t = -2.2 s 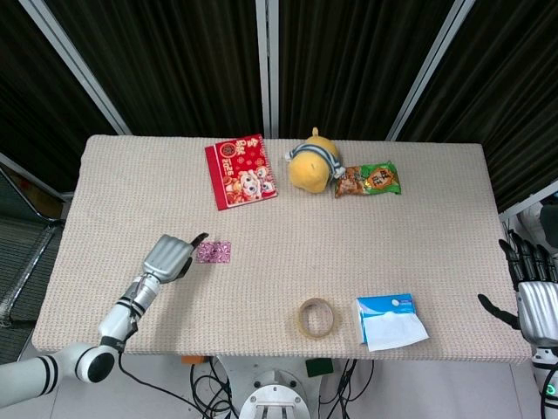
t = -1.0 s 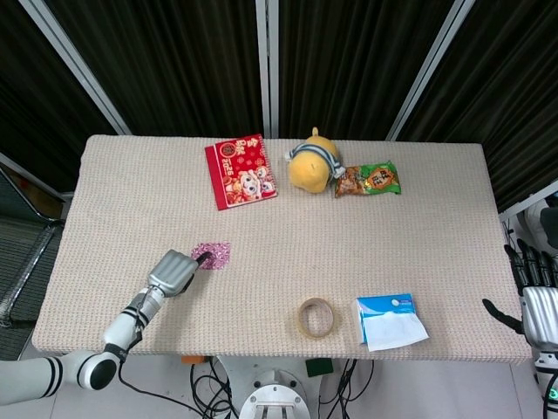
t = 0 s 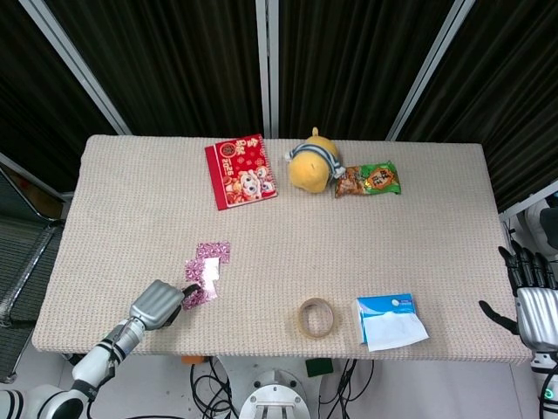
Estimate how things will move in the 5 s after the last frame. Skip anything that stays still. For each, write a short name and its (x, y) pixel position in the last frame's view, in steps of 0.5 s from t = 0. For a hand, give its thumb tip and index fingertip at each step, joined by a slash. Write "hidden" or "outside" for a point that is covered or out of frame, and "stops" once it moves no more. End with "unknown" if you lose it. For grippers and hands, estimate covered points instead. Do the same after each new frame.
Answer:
pink patterned playing card: (214, 252) (214, 252) (214, 252) (212, 251) (212, 252) (212, 252) (212, 252) (212, 252) (212, 253) (212, 255) (204, 261)
pink patterned playing card: (202, 269) (202, 269) (202, 269) (181, 260) (159, 257) (154, 257) stops
left robot hand: (180, 307)/(199, 287) (183, 296)/(200, 277) (193, 284)/(210, 265) (173, 278)/(190, 258) (155, 274)/(169, 251) (173, 265)/(172, 233) (202, 262)/(189, 225) (211, 265)/(201, 232) (210, 266)/(204, 237) (207, 266)/(207, 241) (197, 271)/(199, 247)
right robot hand: (480, 301)/(499, 247) (480, 301)/(500, 247) (482, 301)/(503, 247) (483, 301)/(503, 247) (481, 301)/(500, 247) (481, 299)/(501, 245) (486, 299)/(507, 244) (489, 299)/(511, 245) (490, 299)/(512, 245) (490, 299)/(512, 245) (486, 296)/(507, 242)

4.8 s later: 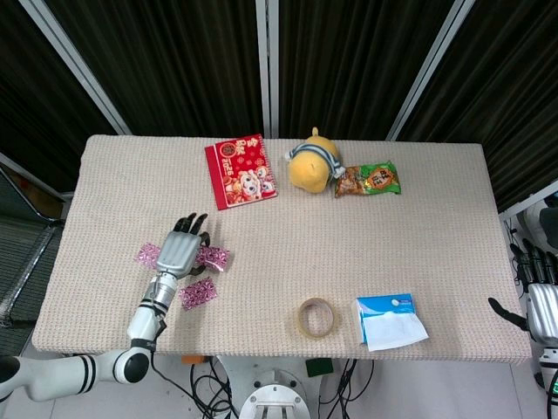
pink patterned playing card: (212, 258) (193, 269) (184, 283) (192, 290) (195, 291) stops
left robot hand: (204, 267)/(207, 243) (188, 281)/(188, 257) (182, 296)/(177, 273) (193, 303)/(183, 282) (196, 304)/(185, 284) (197, 305)/(186, 287) (200, 306)/(188, 285) (199, 302)/(189, 278) (165, 283)/(163, 253) (139, 273)/(153, 240) (142, 267)/(163, 236)
right robot hand: (488, 299)/(510, 244) (482, 295)/(501, 241) (476, 297)/(493, 243) (473, 298)/(488, 245) (477, 297)/(493, 244) (481, 295)/(498, 242) (481, 296)/(498, 243) (481, 295)/(498, 242) (483, 296)/(501, 243) stops

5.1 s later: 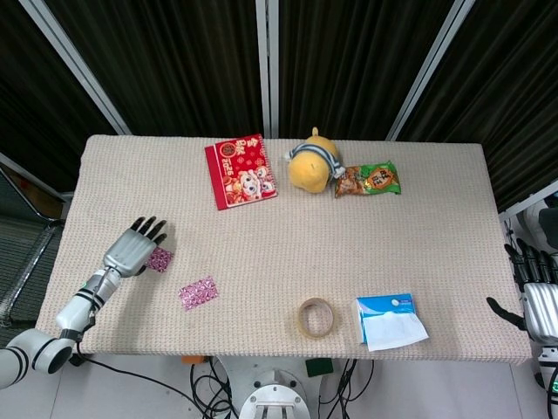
pink patterned playing card: (154, 257) (154, 257) (154, 257) (156, 256) (159, 256) (169, 269) (196, 291) (197, 289) (200, 289) (200, 291) (203, 292)
left robot hand: (145, 265)/(166, 236) (144, 270)/(165, 241) (146, 268)/(163, 242) (151, 265)/(164, 242) (155, 267)/(163, 243) (164, 282)/(170, 256) (187, 306)/(193, 278) (196, 304)/(193, 278) (201, 303)/(194, 277) (203, 305)/(195, 280) (208, 305)/(196, 281)

